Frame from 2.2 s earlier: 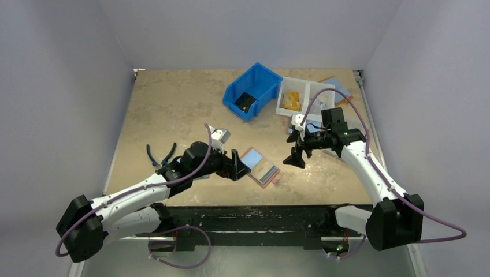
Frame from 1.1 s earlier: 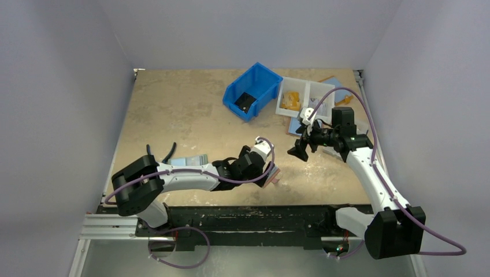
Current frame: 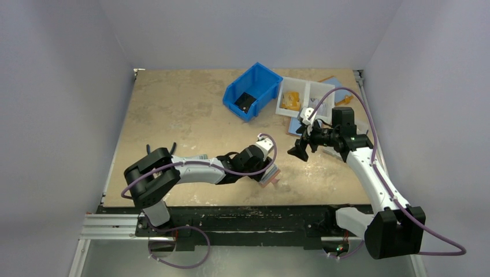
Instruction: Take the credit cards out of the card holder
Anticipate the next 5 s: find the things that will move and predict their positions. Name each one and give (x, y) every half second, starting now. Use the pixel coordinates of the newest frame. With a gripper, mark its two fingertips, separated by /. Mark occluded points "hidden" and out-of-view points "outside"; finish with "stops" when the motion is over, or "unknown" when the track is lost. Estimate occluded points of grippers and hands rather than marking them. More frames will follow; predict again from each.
robot's left gripper: (256, 166)/(264, 172) (254, 169)/(260, 173) (255, 180)/(260, 182) (248, 168)/(255, 169) (237, 173)/(250, 176) (229, 162)/(242, 169) (249, 168)/(263, 183) (252, 173)/(262, 192) (259, 168)/(268, 187) (263, 174)/(268, 187) (266, 177)/(268, 182)
robot's right gripper: (288, 151)/(296, 132) (288, 155)/(296, 137) (282, 162)/(284, 151) (273, 172)/(273, 170) (271, 172)/(271, 170) (271, 170)/(271, 168) (274, 167)/(274, 165) stops

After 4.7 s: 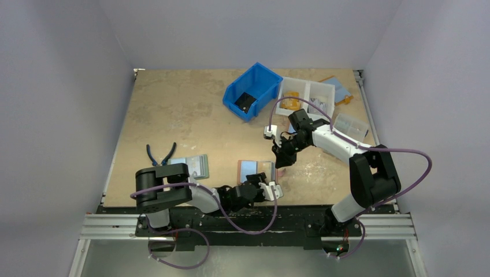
gold credit card: (265, 173) (264, 172) (264, 172) (264, 172) (264, 171) (263, 169) (258, 167) (250, 168) (248, 166) (246, 165) hidden
robot's left gripper: (264, 174)/(269, 186) (265, 178)/(267, 182) (260, 182)/(260, 183) (262, 176)/(267, 186) (266, 175)/(271, 185) (266, 174)/(267, 177) (261, 176)/(262, 176) (246, 173)/(247, 173) (237, 166)/(242, 169) (249, 157)/(255, 158) (250, 159)/(255, 160)

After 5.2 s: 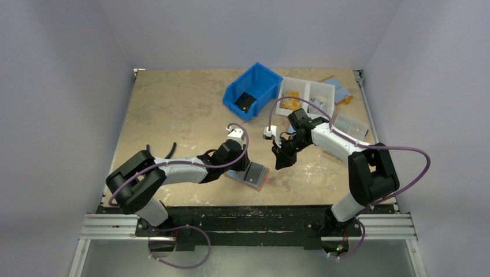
brown card holder: (248, 174) (246, 174) (245, 174) (244, 171) (253, 162) (258, 162) stops
gold credit card: hidden hidden (240, 168) (243, 167) (254, 161) (259, 161) stops
robot's left gripper: (244, 160)/(249, 161) (239, 162)/(243, 163) (239, 166)/(240, 167) (244, 168)/(245, 168) (255, 156)/(255, 156) (258, 159)/(259, 159) (258, 159)/(259, 159) (260, 160)/(260, 160) (262, 158)/(262, 158) (257, 155)/(259, 155) (256, 156)/(257, 156)
robot's right gripper: (276, 168)/(276, 166) (276, 169)/(276, 167) (276, 169)/(276, 167) (268, 171)/(268, 167) (265, 165)/(265, 162) stops

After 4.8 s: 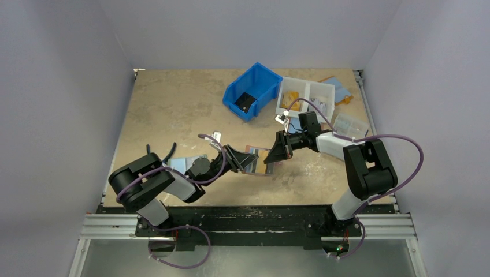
brown card holder: (259, 161) (258, 163) (256, 166) (259, 177) stops
gold credit card: (260, 161) (260, 163) (260, 166) (262, 174) (263, 170) (268, 159) (285, 108) (290, 105) stops
robot's left gripper: (256, 155)/(258, 155) (255, 157)/(256, 157) (254, 160)/(254, 160) (247, 174)/(248, 173) (244, 174)/(245, 173) (240, 172)/(244, 170) (227, 161)/(238, 161) (213, 162)/(227, 161) (210, 165)/(225, 164) (208, 165)/(223, 164) (207, 160)/(223, 160)
robot's right gripper: (264, 161)/(264, 161) (264, 162)/(264, 162) (263, 165)/(263, 165) (264, 172)/(264, 172) (266, 167)/(266, 167) (273, 155)/(273, 154) (289, 107)/(289, 107) (298, 96)/(298, 96) (294, 95)/(294, 94) (290, 104)/(291, 95) (284, 99)/(290, 83)

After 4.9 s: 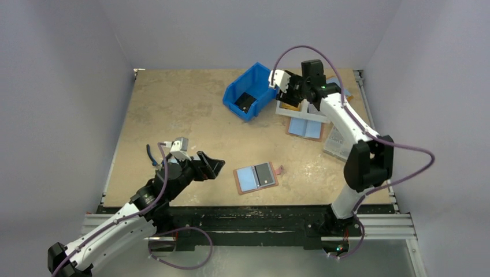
robot's left gripper: (207, 162)/(224, 161) (199, 144)/(219, 145) (195, 115)/(221, 118) (186, 116)/(211, 120) (185, 122)/(209, 126) (184, 123)/(207, 128) (184, 127)/(207, 131) (185, 131)/(208, 135) (189, 134)/(211, 139) (191, 139)/(213, 143) (196, 141)/(216, 146)
robot's right gripper: (285, 99)/(289, 85) (304, 107)/(321, 88) (325, 98)/(352, 88) (336, 98)/(366, 91) (337, 103)/(367, 96) (337, 105)/(367, 99) (334, 110)/(363, 105) (334, 112)/(362, 106) (329, 117)/(356, 110) (328, 119)/(355, 111) (325, 121)/(351, 113)

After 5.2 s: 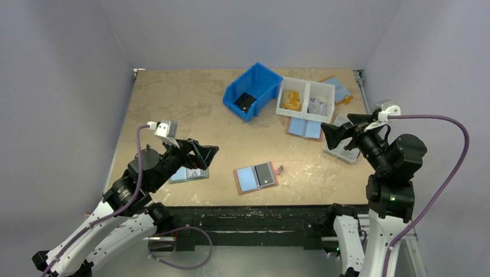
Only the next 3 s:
robot's left gripper: (198, 141)/(218, 147) (197, 142)/(217, 146) (187, 142)/(210, 144) (185, 142)/(208, 143) stops
robot's right gripper: (324, 122)/(349, 113) (322, 122)/(347, 114) (326, 118)/(351, 112) (328, 116)/(354, 110) stops

